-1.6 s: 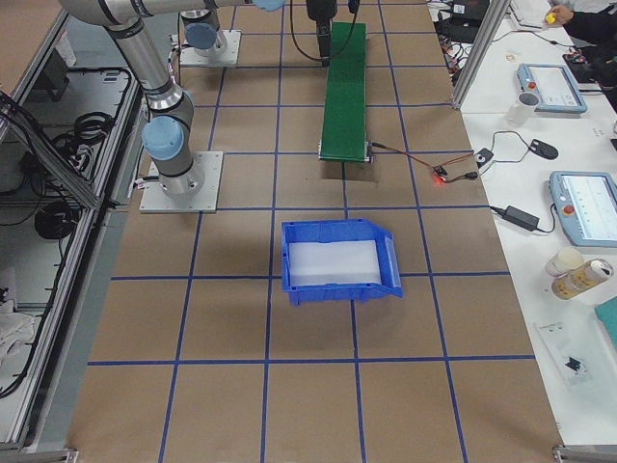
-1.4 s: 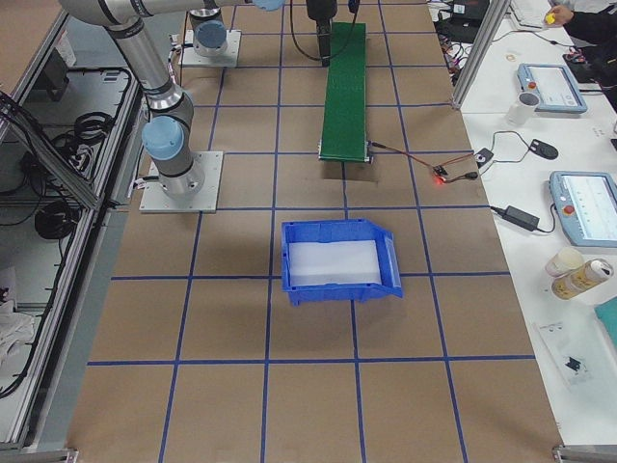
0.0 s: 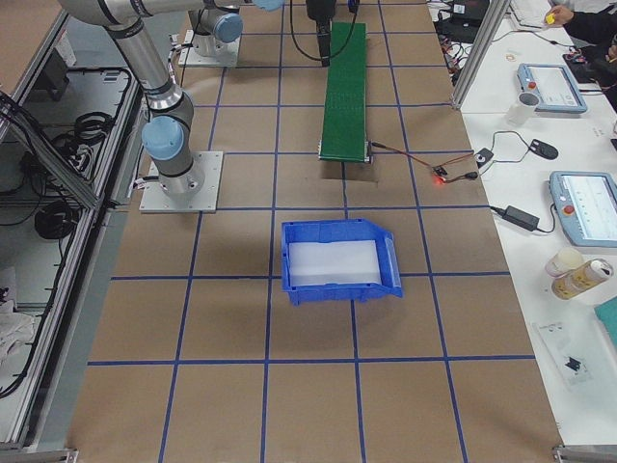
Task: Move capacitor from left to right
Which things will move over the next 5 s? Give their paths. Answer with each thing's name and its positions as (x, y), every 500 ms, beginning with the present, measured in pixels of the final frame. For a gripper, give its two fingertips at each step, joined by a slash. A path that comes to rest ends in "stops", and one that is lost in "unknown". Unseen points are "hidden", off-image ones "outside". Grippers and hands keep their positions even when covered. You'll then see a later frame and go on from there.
robot's left gripper: outside outside/(324, 2) outside/(322, 8) (321, 2)/(320, 10) (320, 6)/(319, 12) (320, 7)/(319, 10) (319, 1)/(318, 4) outside (336, 8)/(336, 12) (349, 21)/(349, 25) (353, 26)/(353, 30)

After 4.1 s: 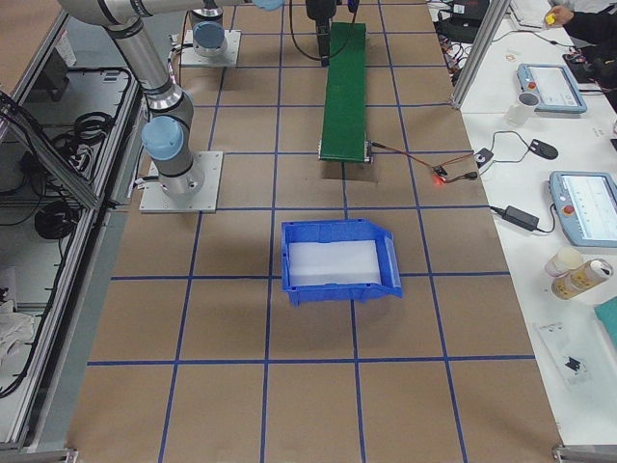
small dark cylindrical capacitor: hidden hidden (352, 23) (353, 25) (352, 29) (351, 36) (349, 43) (349, 49) (348, 54) hidden hidden
robot's left gripper: (337, 10)/(337, 14) (350, 22)/(350, 26) (353, 26)/(353, 30) (354, 26)/(354, 30) (350, 31)/(350, 34) (351, 28)/(351, 37) (344, 12)/(346, 23) outside outside stops
robot's right gripper: (325, 48)/(326, 66) (325, 48)/(326, 66) (325, 48)/(326, 66) (325, 48)/(326, 66) (325, 48)/(326, 66) (325, 49)/(326, 67) (325, 49)/(326, 67) (325, 48)/(326, 67) (325, 49)/(325, 67) (325, 51)/(325, 69) (336, 73)/(337, 91)

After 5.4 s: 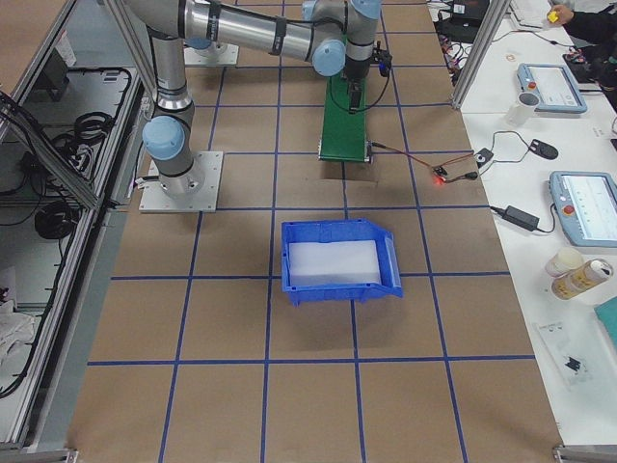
small dark cylindrical capacitor: hidden hidden hidden hidden hidden (349, 137) (348, 138) (348, 138) (352, 138) (358, 137) (354, 175)
robot's right gripper: (350, 95)/(351, 113) (351, 109)/(353, 126) (343, 113)/(344, 131) (342, 113)/(344, 134) (345, 119)/(346, 142) (345, 120)/(346, 142) (345, 119)/(346, 142) (345, 122)/(346, 142) (346, 134)/(347, 141) (355, 135)/(356, 143) (360, 156)/(363, 164)

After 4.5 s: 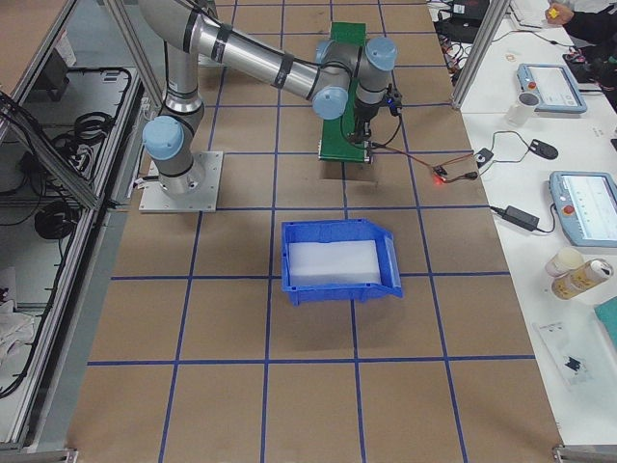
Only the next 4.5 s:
small dark cylindrical capacitor: (359, 137) (353, 178) (348, 219) (348, 245) (352, 259) stops
robot's right gripper: (356, 135)/(357, 143) (360, 160)/(363, 168) (347, 212)/(354, 220) (340, 249)/(346, 258) (337, 244)/(349, 262) (339, 192)/(358, 214) (333, 120)/(346, 141) (322, 66)/(329, 84) (321, 52)/(325, 72) (325, 55)/(329, 72)

